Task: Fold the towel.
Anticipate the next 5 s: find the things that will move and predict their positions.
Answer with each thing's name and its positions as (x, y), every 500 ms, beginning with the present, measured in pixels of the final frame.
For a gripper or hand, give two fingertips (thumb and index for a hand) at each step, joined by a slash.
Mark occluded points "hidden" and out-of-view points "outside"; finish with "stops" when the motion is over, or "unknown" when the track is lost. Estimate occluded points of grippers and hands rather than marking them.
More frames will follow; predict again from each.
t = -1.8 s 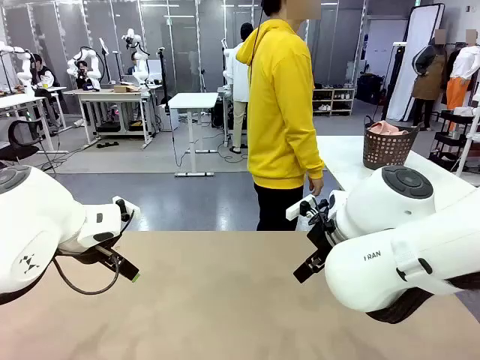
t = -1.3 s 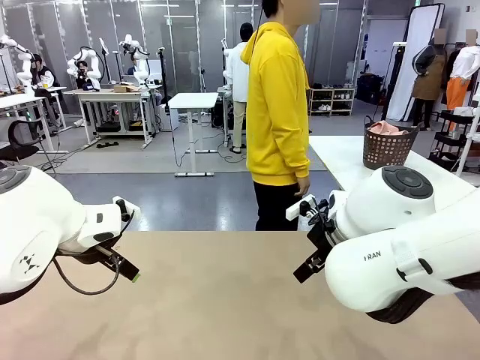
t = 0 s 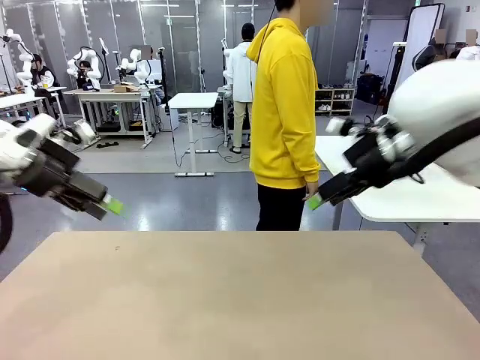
black perforated basket: hidden hidden (389, 146) (389, 146) (389, 146) (389, 146) (389, 146) (389, 146) (389, 146) (392, 138) (381, 156)
pink towel: hidden hidden (387, 140) (387, 140) (387, 140) (387, 140) (387, 140) (387, 140) (387, 140) (389, 132) (380, 151)
hand on the left: (308, 195)/(304, 200) (312, 198)/(307, 203) (314, 200)/(311, 205) (313, 200)/(309, 205) (311, 198)/(307, 203) (310, 194)/(306, 200) (302, 192)/(297, 196) (300, 191)/(294, 194) (297, 192)/(291, 195) (272, 210)/(266, 215) (234, 218)/(229, 224)
hand on the right: outside outside outside outside outside (346, 101)/(347, 111) (370, 104)/(367, 118) (372, 112)/(368, 124) (368, 120)/(364, 129) (367, 114)/(364, 123) (361, 126)/(372, 130)
robot's left gripper: (119, 211)/(105, 216) (5, 161)/(14, 187) outside outside stops
robot's right gripper: (331, 203)/(311, 204) (415, 186)/(411, 163) outside outside stops

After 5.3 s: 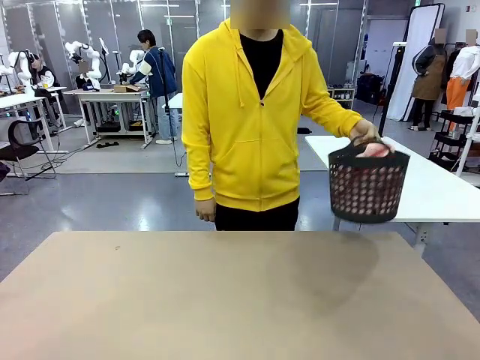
black perforated basket: (367, 184) (373, 226) (377, 226) stops
pink towel: (368, 178) (374, 218) (377, 220) (379, 224) (318, 189) (230, 177) (210, 267) (217, 262) (231, 246) (238, 239) (243, 236)
hand on the left: (215, 215)/(211, 221) (233, 211)/(233, 219) (341, 205)/(340, 216) (390, 207)/(384, 220) (315, 167)/(311, 180) (208, 148)/(207, 161) (226, 224)/(215, 241) (236, 208)/(225, 222) (242, 167)/(236, 174) (241, 154)/(237, 161) (242, 170)/(238, 179)
hand on the right: (355, 143)/(380, 144) (381, 173)/(401, 184) (390, 177)/(410, 188) (393, 179)/(413, 190) (395, 179)/(413, 190) (396, 179)/(413, 189) (391, 170)/(412, 176) (347, 155)/(370, 158) (260, 155)/(270, 158) (259, 165)/(261, 174) (257, 140)/(263, 146)

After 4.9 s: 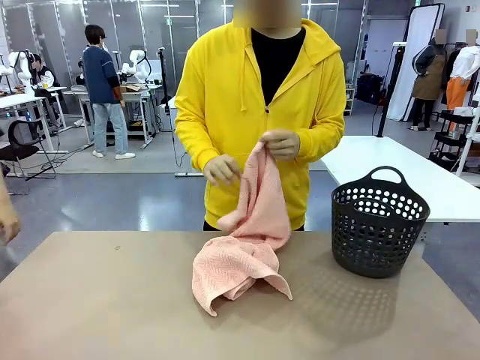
pink towel: (244, 236) (241, 238) (238, 250) (221, 228) (203, 241) (208, 245) (213, 238) (218, 234) stops
hand on the left: (240, 174)/(234, 181) (237, 169)/(239, 182) (181, 225)/(187, 233) (149, 163)/(143, 168) (118, 173)/(124, 177) (125, 181)/(129, 187) (133, 170)/(136, 176) (140, 164)/(143, 171) (143, 165)/(147, 172) (143, 166)/(147, 173) (140, 165)/(139, 173)
hand on the right: (261, 139)/(266, 145) (253, 150)/(259, 156) (289, 183)/(292, 189) (298, 166)/(299, 173) (291, 181)/(296, 187) (298, 182)/(302, 187) (308, 170)/(313, 177) (316, 164)/(323, 171) stops
robot's left gripper: outside outside outside outside outside outside outside outside (0, 141)/(4, 121) outside (29, 128)/(36, 103)
robot's right gripper: outside outside outside outside outside outside outside (442, 105)/(427, 102) (410, 107)/(395, 114) (411, 103)/(396, 110) (352, 73)/(348, 90)

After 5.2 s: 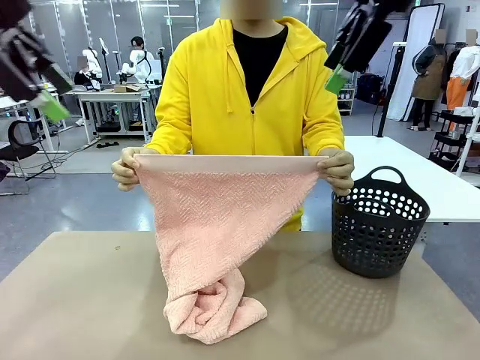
pink towel: (220, 234) (217, 233) (215, 231) (215, 229) (215, 229) (215, 230) (216, 232) (218, 233) (218, 233) (219, 228) (223, 214)
hand on the left: (139, 164)/(135, 173) (137, 164)/(133, 173) (134, 161)/(131, 170) (133, 158)/(131, 166) (133, 158)/(131, 166) (134, 159)/(131, 167) (136, 164)/(135, 172) (147, 187)/(151, 196) (172, 251)/(173, 261) (170, 251)/(167, 261) (169, 222)/(165, 233)
hand on the right: (317, 164)/(325, 171) (316, 163)/(323, 169) (314, 159)/(321, 166) (313, 158)/(321, 165) (314, 157)/(322, 164) (314, 158)/(323, 165) (314, 161)/(322, 169) (308, 180)/(309, 188) (269, 230)/(260, 240) (252, 230)/(243, 241) (273, 209)/(267, 220)
robot's left gripper: (65, 118)/(73, 92) (136, 121)/(146, 94) (151, 145)/(163, 121) (157, 169)/(169, 148) (155, 185)/(165, 167) (158, 182)/(163, 169) (161, 179)/(162, 178) stops
robot's right gripper: (329, 70)/(330, 90) (312, 81)/(317, 103) (299, 119)/(303, 140) (290, 152)/(295, 172) (288, 169)/(293, 186) (288, 176)/(291, 188) (288, 182)/(288, 184) stops

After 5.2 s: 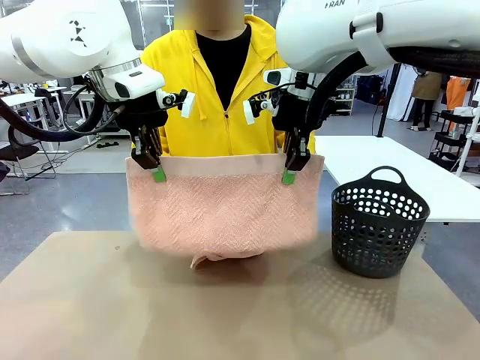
pink towel: (225, 209) (226, 213) (230, 201) (229, 210) (224, 239) (225, 237) (227, 230) (228, 210) (229, 200) stops
hand on the left: (168, 210)/(164, 221) (177, 205)/(177, 215) (187, 174)/(186, 182) (205, 165)/(203, 174) (229, 183)/(229, 194) (236, 164)/(237, 174) (245, 130)/(242, 137) (210, 111)/(204, 117) (185, 118)/(178, 123) (179, 148)/(171, 151) (154, 146)/(149, 151)
hand on the right: (281, 201)/(277, 212) (276, 198)/(272, 210) (291, 160)/(287, 169) (293, 152)/(288, 160) (276, 180)/(268, 189) (269, 168)/(260, 176) (282, 160)/(277, 168) (294, 142)/(290, 150) (290, 132)/(291, 139) (273, 139)/(283, 145) (298, 136)/(305, 145)

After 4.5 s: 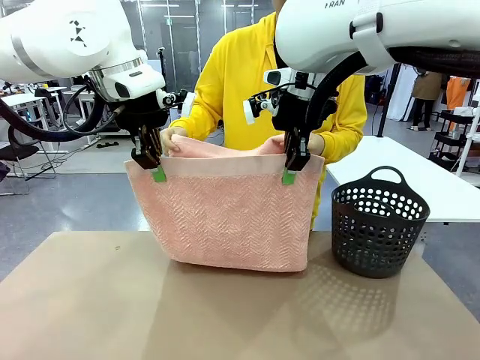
hand on the left: (179, 148)/(171, 151) (154, 146)/(149, 151) (131, 155)/(127, 162) (135, 157)/(133, 169) (134, 156)/(134, 168) (133, 155)/(135, 165) (132, 148)/(137, 158) (130, 141)/(136, 150) (129, 134)/(136, 144) (131, 133)/(137, 142) (133, 131)/(139, 140)
hand on the right: (273, 139)/(283, 145) (298, 136)/(305, 145) (309, 144)/(312, 152) (310, 151)/(320, 168) (310, 152)/(314, 166) (312, 151)/(310, 162) (317, 146)/(313, 155) (321, 142)/(315, 151) (324, 138)/(318, 148) stops
robot's left gripper: (162, 180)/(162, 180) (162, 180)/(162, 180) (162, 180)/(162, 180) (162, 180)/(163, 180) (162, 180)/(163, 180) (159, 184)/(164, 172) (155, 168)/(160, 152) (148, 148)/(154, 121) (154, 159)/(161, 134) (166, 166)/(170, 150) (167, 169)/(170, 160)
robot's right gripper: (287, 182)/(287, 183) (287, 182)/(287, 183) (287, 182)/(287, 183) (287, 182)/(287, 183) (287, 183)/(287, 183) (285, 173)/(289, 187) (289, 157)/(294, 174) (300, 123)/(305, 150) (298, 135)/(304, 159) (298, 147)/(302, 168) (296, 160)/(299, 173)

